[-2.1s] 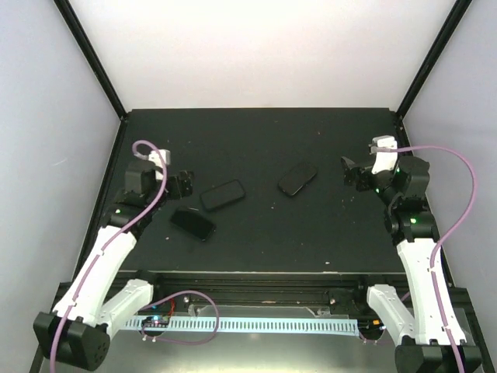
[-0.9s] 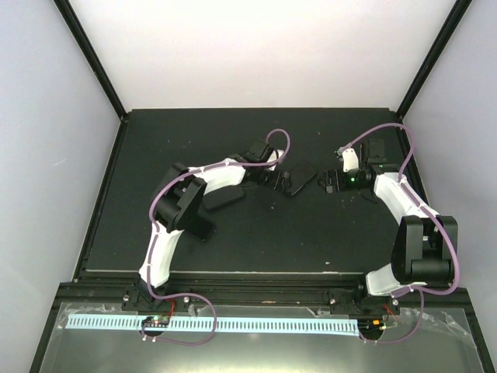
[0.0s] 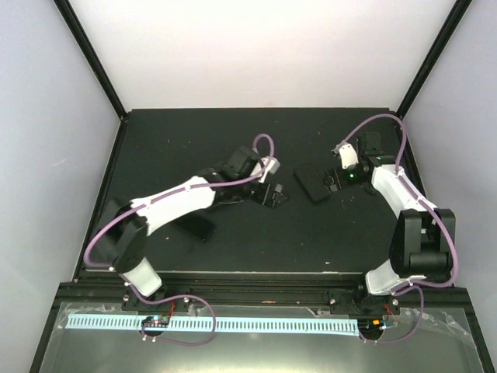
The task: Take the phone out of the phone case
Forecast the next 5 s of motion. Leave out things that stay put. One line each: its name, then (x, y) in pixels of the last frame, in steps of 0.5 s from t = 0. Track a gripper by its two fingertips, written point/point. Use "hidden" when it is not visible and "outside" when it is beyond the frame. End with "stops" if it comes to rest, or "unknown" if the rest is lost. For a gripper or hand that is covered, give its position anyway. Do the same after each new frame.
silver-edged smartphone: (312, 183) (312, 183) (312, 183) (312, 183) (311, 183) (309, 184) (306, 185) (307, 194) (307, 193) (307, 192) (287, 204)
black phone case: (312, 183) (312, 183) (312, 183) (312, 183) (311, 183) (309, 184) (306, 185) (307, 194) (307, 193) (307, 192) (287, 204)
robot's left gripper: (268, 192)/(289, 200) (245, 204)/(267, 212) (243, 206)/(266, 214) (242, 210)/(264, 218) (239, 213)/(261, 220) (226, 217)/(247, 223) (225, 215)/(240, 219) (276, 204)/(290, 211) (300, 192)/(311, 193) (310, 186)/(312, 186) (273, 186)/(274, 187)
robot's right gripper: (325, 182)/(347, 174) (305, 184)/(326, 171) (300, 185)/(322, 171) (303, 189)/(324, 176) (304, 193)/(323, 183) (307, 196)/(324, 188) (312, 203)/(328, 189) (310, 215)/(325, 199) (311, 216)/(326, 199) (312, 215)/(328, 198) (304, 219)/(319, 189)

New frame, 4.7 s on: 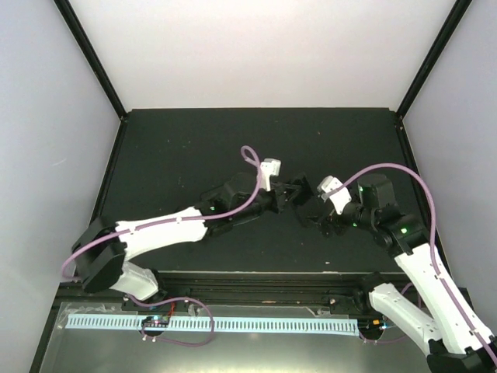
silver-edged smartphone: (301, 191) (279, 213) (264, 228) (265, 229) (266, 229) (265, 230) (265, 239) (265, 245) (268, 247) (268, 247) (264, 260)
black phone case: (301, 191) (279, 213) (264, 228) (265, 229) (266, 229) (265, 230) (265, 239) (265, 245) (268, 247) (268, 247) (264, 260)
robot's left gripper: (298, 186)/(299, 187) (260, 210)/(261, 212) (260, 215)/(260, 217) (255, 206)/(258, 222) (256, 217)/(258, 230) (258, 226)/(258, 228) (256, 236)/(256, 237) (257, 240)/(257, 242) (259, 244)/(258, 245) (259, 243)/(259, 245) (257, 251)/(257, 252)
robot's right gripper: (308, 219)/(327, 193) (298, 232)/(302, 207) (285, 246)/(282, 230) (282, 236)/(282, 235) (287, 240)/(287, 239) (287, 241)/(286, 237) (292, 252)/(289, 237) (290, 263)/(287, 254) (293, 268)/(290, 262) (294, 266)/(291, 260) (296, 257)/(291, 247)

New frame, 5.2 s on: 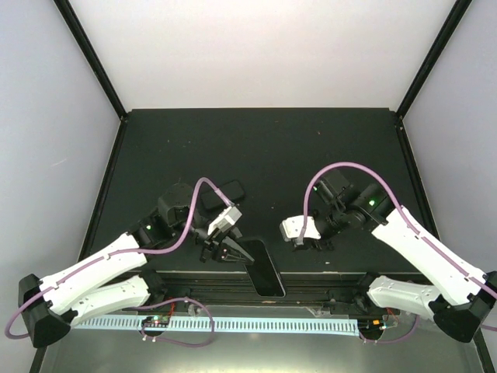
silver-edged smartphone: (262, 267) (258, 228) (256, 222) (256, 228) (256, 233) (256, 233) (255, 235) stops
black phone case: (262, 267) (258, 228) (256, 222) (256, 228) (256, 233) (256, 233) (255, 235) stops
robot's left gripper: (254, 258)/(253, 259) (249, 222)/(249, 224) (248, 217)/(248, 219) (247, 222)/(247, 223) (247, 227)/(247, 229) (247, 227)/(247, 229) (248, 231)/(247, 232) stops
robot's right gripper: (294, 250)/(290, 240) (285, 241)/(284, 227) (283, 245)/(281, 235) (282, 249)/(280, 239) (284, 255)/(280, 241) (281, 252)/(277, 240) (283, 254)/(280, 246) stops

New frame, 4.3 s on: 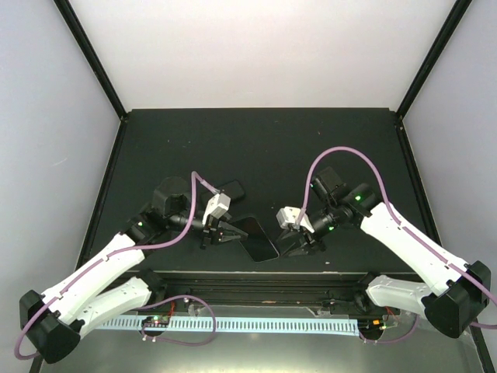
silver-edged smartphone: (255, 239) (255, 239) (255, 239) (255, 239) (255, 240) (253, 230) (265, 234) (275, 225) (283, 203) (299, 193) (300, 199)
black phone case: (255, 239) (255, 239) (255, 239) (255, 239) (255, 240) (254, 230) (266, 234) (276, 225) (285, 203) (301, 193) (303, 199)
robot's left gripper: (247, 233)/(247, 235) (247, 233)/(247, 235) (247, 234)/(247, 235) (247, 233)/(247, 234) (247, 235)/(247, 236) (246, 225)/(246, 227) (258, 228)/(257, 230) (269, 217)/(269, 219) (243, 156)/(265, 166) (262, 187)/(283, 200) (277, 206)/(294, 223)
robot's right gripper: (283, 256)/(278, 242) (281, 254)/(277, 242) (282, 257)/(277, 243) (280, 253)/(277, 245) (278, 252)/(277, 247) (276, 239)/(275, 225) (274, 239)/(274, 221) (282, 229)/(282, 228) (288, 212)/(289, 211) (303, 200)/(304, 200) (301, 210)/(302, 210)

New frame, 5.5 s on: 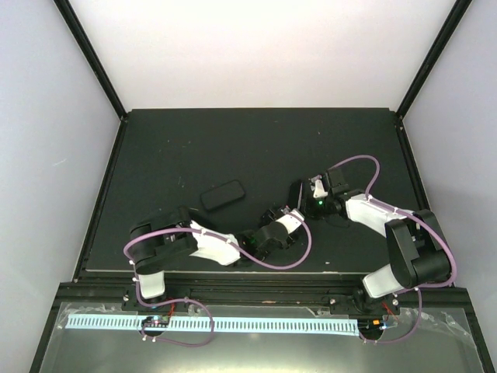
silver-edged smartphone: (296, 199) (295, 197) (294, 195) (295, 197) (278, 196) (269, 195) (269, 194) (273, 193) (280, 191) (283, 184) (275, 180)
black phone case: (300, 199) (299, 197) (299, 195) (301, 197) (316, 184) (335, 165) (353, 165) (361, 180) stops
robot's left gripper: (282, 207)/(298, 224) (283, 202)/(298, 216) (290, 205)/(291, 206) (288, 208)/(288, 208) (270, 204)/(271, 204) (263, 205)/(263, 206) (263, 206)/(263, 206) (264, 207)/(265, 208) (275, 202)/(276, 203) (285, 192)/(285, 192) (275, 186)/(284, 193)
robot's right gripper: (297, 211)/(297, 211) (295, 211)/(295, 211) (294, 204)/(294, 204) (295, 206)/(296, 206) (316, 195)/(317, 196) (345, 163)/(346, 163) (358, 175)/(359, 175) (359, 182)/(374, 183) (350, 185)/(365, 183) (357, 128)/(380, 121) (358, 115)/(373, 114)

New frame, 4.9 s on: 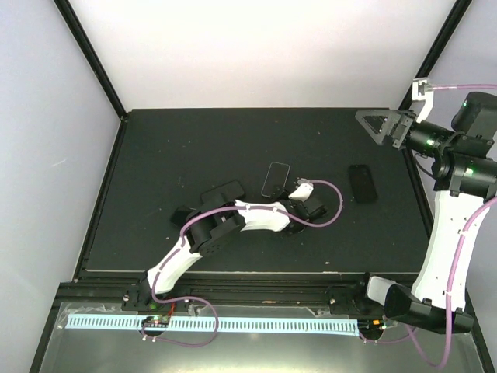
black cased phone: (222, 195) (222, 195) (222, 195) (222, 195) (222, 195) (227, 194) (236, 208) stops
robot's left gripper: (276, 186)/(284, 192) (266, 189)/(281, 199) (259, 188)/(279, 198) (208, 197)/(234, 198) (194, 198)/(219, 194) (209, 186)/(233, 182) (220, 214)/(244, 214) (211, 203)/(237, 208) (218, 190)/(244, 201) (229, 197)/(253, 207) (227, 202)/(251, 210)
robot's right gripper: (359, 114)/(374, 113) (358, 119)/(367, 117) (357, 124)/(366, 120) (312, 163)/(331, 151) (303, 189)/(323, 175) (303, 197)/(321, 176) (302, 201)/(317, 177) (310, 187)/(333, 167) (310, 187)/(333, 168) (309, 190)/(329, 170) (308, 191)/(327, 172)

